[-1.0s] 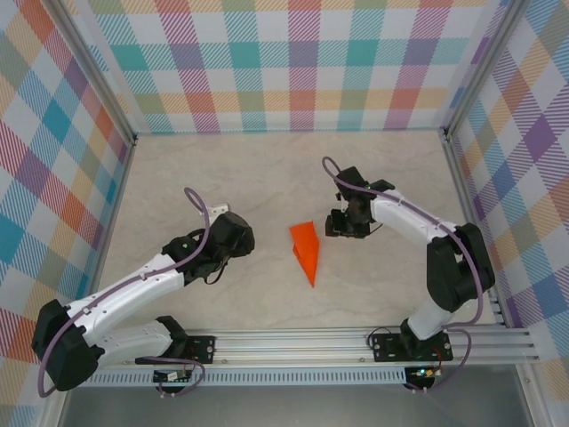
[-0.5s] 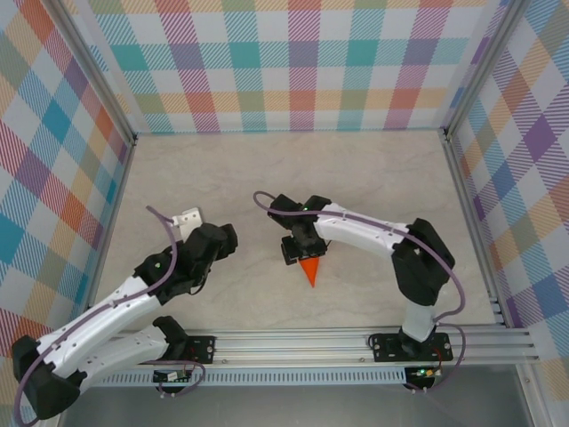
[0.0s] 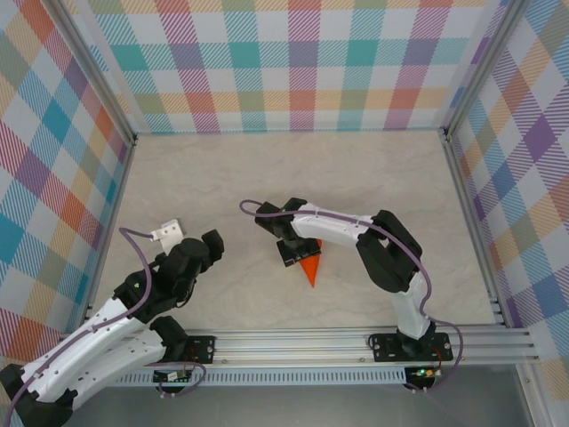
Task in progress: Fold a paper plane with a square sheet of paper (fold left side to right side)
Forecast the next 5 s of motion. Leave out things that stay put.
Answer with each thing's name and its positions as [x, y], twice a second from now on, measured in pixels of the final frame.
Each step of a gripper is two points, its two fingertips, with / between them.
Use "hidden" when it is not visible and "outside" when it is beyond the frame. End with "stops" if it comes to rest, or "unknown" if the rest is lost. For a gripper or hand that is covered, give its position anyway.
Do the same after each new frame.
orange paper plane: [307, 249] [312, 248] [317, 246] [327, 242] [327, 241] [326, 240] [323, 234] [314, 215] [309, 198] stops
robot's left gripper: [179, 247]/[211, 234] [179, 247]/[211, 234] [180, 248]/[212, 234] [182, 248]/[215, 235] [184, 248]/[217, 235] [185, 247]/[218, 235] [185, 247]/[218, 235] [206, 241]/[238, 236] [210, 241]/[243, 237] [212, 241]/[245, 237] [211, 238]/[241, 228]
robot's right gripper: [294, 261]/[310, 255] [302, 260]/[314, 253] [317, 258]/[319, 257] [328, 249]/[329, 249] [325, 252]/[331, 251] [325, 252]/[332, 251] [323, 249]/[331, 249] [313, 224]/[320, 223] [307, 208]/[315, 207] [308, 205]/[317, 204] [310, 193]/[325, 191]

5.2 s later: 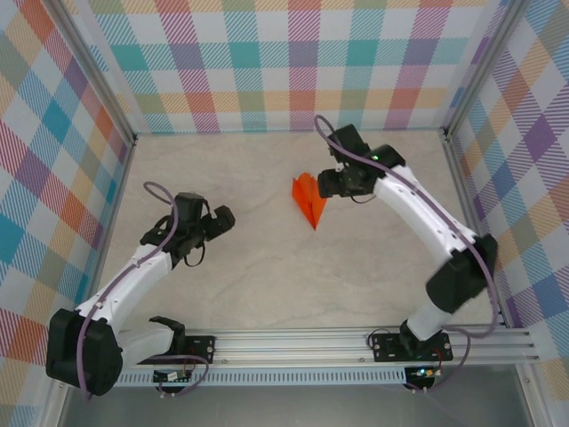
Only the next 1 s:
robot's left gripper: [200, 232]/[227, 218] [161, 221]/[189, 204] [160, 226]/[191, 216]
robot's right gripper: [325, 189]/[348, 186] [374, 216]/[408, 218] [378, 212]/[409, 213]

